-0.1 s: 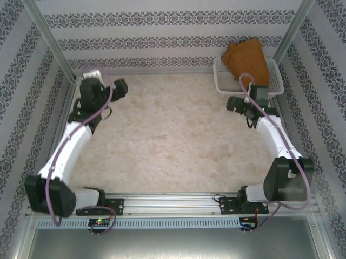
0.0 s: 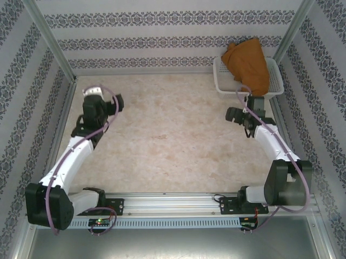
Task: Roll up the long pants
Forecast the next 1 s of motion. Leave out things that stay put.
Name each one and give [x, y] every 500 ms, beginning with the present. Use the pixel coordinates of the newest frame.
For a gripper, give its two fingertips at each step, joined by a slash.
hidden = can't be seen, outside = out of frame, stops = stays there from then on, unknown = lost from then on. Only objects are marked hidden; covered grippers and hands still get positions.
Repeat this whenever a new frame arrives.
robot's left gripper: [97, 100]/[117, 96] [93, 129]/[113, 126] [98, 123]/[117, 121]
robot's right gripper: [231, 113]/[250, 118] [235, 120]/[254, 124] [226, 116]/[244, 117]

